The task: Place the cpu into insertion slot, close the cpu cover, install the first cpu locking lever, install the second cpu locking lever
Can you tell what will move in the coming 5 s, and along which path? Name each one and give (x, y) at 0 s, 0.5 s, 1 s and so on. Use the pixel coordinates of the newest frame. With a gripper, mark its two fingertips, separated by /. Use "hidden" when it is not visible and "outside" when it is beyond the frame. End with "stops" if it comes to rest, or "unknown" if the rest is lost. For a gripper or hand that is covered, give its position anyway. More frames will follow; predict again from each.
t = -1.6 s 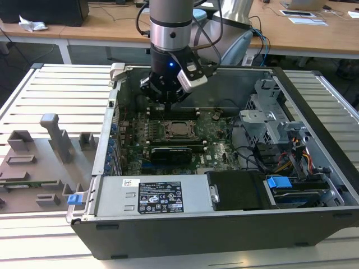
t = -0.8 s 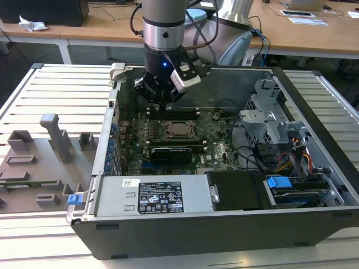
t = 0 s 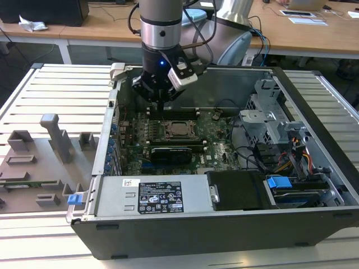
metal cpu locking lever: (160, 115) (160, 115) (160, 115) (160, 115) (160, 115) (162, 114) (166, 113) (172, 114) (176, 116) stops
gripper: (161, 113)/(160, 113) (157, 110)/(157, 110) (154, 107)/(153, 107) (151, 104)/(151, 104) (153, 106)/(152, 106) (158, 106)/(158, 106) (162, 106)/(162, 106) (167, 106)/(167, 106) (171, 106)/(171, 106) (171, 108)/(171, 108) (171, 110)/(171, 110)

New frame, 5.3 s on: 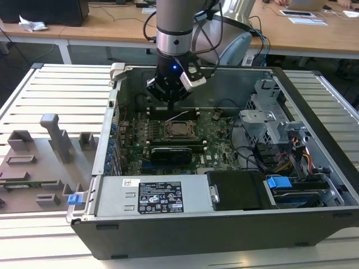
gripper: (171, 112)/(170, 112) (171, 113)/(170, 113) (170, 116)/(170, 116) (170, 117)/(170, 117) (172, 117)/(172, 117) (176, 118)/(175, 118) (180, 118)/(180, 118) (183, 119)/(183, 119) stops

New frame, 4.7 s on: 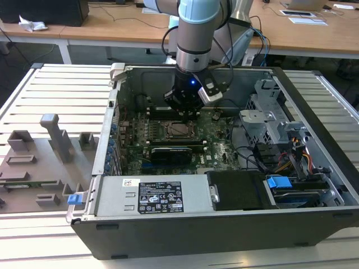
gripper: (185, 122)/(185, 122) (186, 119)/(185, 119) (186, 122)/(186, 122) (187, 127)/(187, 127) (187, 129)/(187, 129) (187, 127)/(187, 127) (188, 125)/(187, 125) (188, 123)/(188, 123) (188, 119)/(188, 119) (189, 116)/(189, 116) (189, 116)/(189, 116)

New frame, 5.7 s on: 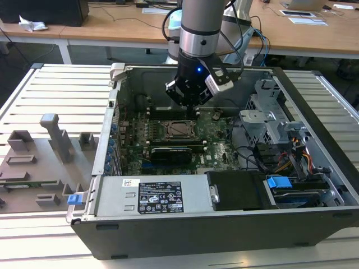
metal cpu locking lever: (182, 132) (182, 132) (182, 133) (181, 134) (181, 135) (180, 137) (180, 138) stops
gripper: (189, 116)/(189, 116) (189, 119)/(189, 119) (190, 126)/(190, 126) (190, 132)/(190, 132) (180, 135)/(180, 135) (171, 137)/(170, 137) (167, 139)/(167, 139) (166, 140)/(166, 140) stops

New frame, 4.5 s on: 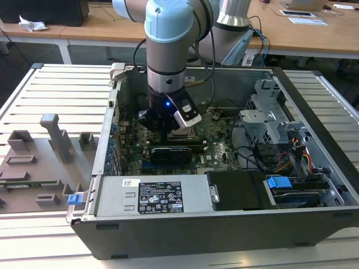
gripper: (165, 139)/(164, 139) (165, 141)/(164, 141) (165, 143)/(165, 143) (165, 141)/(164, 141) (164, 139)/(164, 139) (165, 139)/(164, 139) (165, 136)/(165, 136) (168, 137)/(168, 137) (178, 136)/(178, 136) (182, 133)/(182, 133) (183, 129)/(182, 129)

